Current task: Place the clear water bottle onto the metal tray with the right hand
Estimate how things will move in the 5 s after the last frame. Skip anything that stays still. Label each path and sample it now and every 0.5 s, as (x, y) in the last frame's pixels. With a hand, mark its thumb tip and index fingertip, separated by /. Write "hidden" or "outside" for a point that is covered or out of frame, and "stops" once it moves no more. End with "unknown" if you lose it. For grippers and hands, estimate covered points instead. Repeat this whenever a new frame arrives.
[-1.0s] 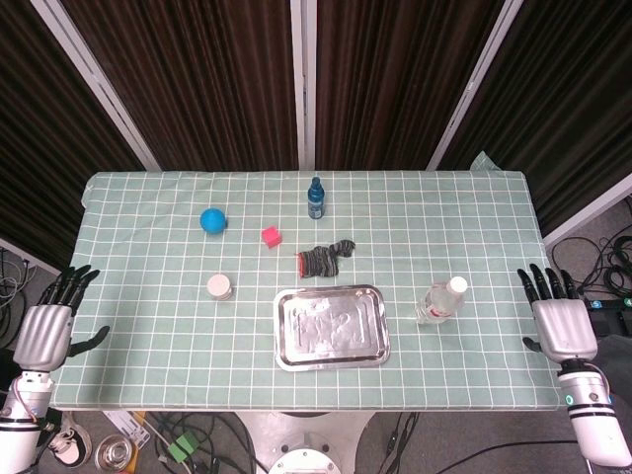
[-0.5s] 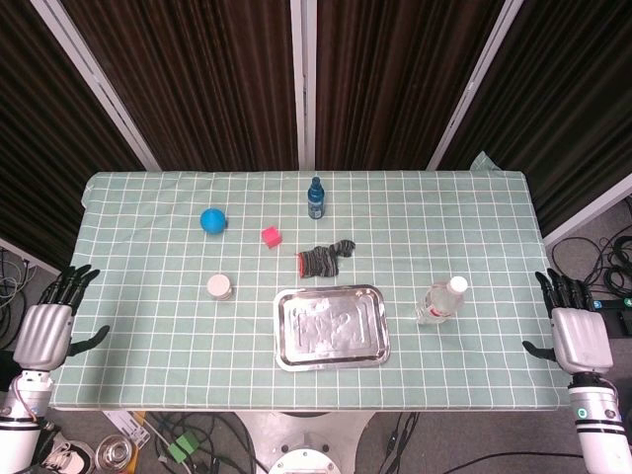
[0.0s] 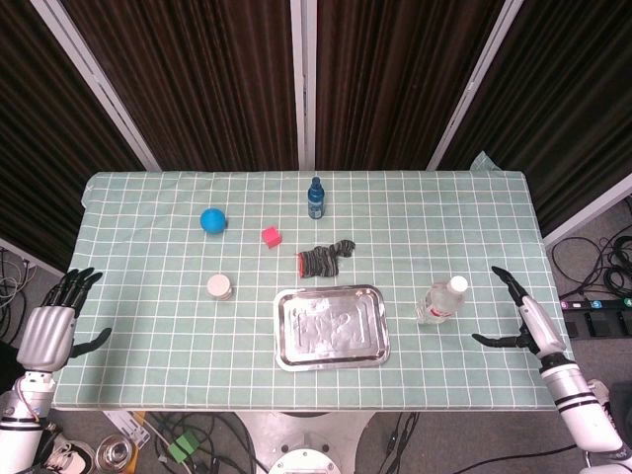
clear water bottle: (440, 301) (439, 300) (434, 291) (429, 272) (440, 271) (417, 274) (395, 281) (400, 283) (384, 289) (364, 306) (346, 319)
left robot hand: (110, 329)/(102, 274) (106, 326)/(98, 272) (107, 325)/(99, 270) (110, 326)/(103, 271) (107, 327)/(98, 272) (107, 326)/(99, 271) (109, 328)/(102, 273) (107, 328)/(100, 273) (108, 328)/(100, 272) (102, 328)/(92, 273) (99, 328)/(89, 273)
right robot hand: (473, 336)/(493, 267) (427, 322)/(430, 266) (412, 310)/(415, 284) (404, 291)/(408, 265) (414, 289)/(420, 265) (393, 291)/(398, 266) (373, 300)/(377, 275) (378, 303)/(381, 277) (363, 308)/(365, 282) (347, 325)/(346, 299) (350, 335)/(345, 300)

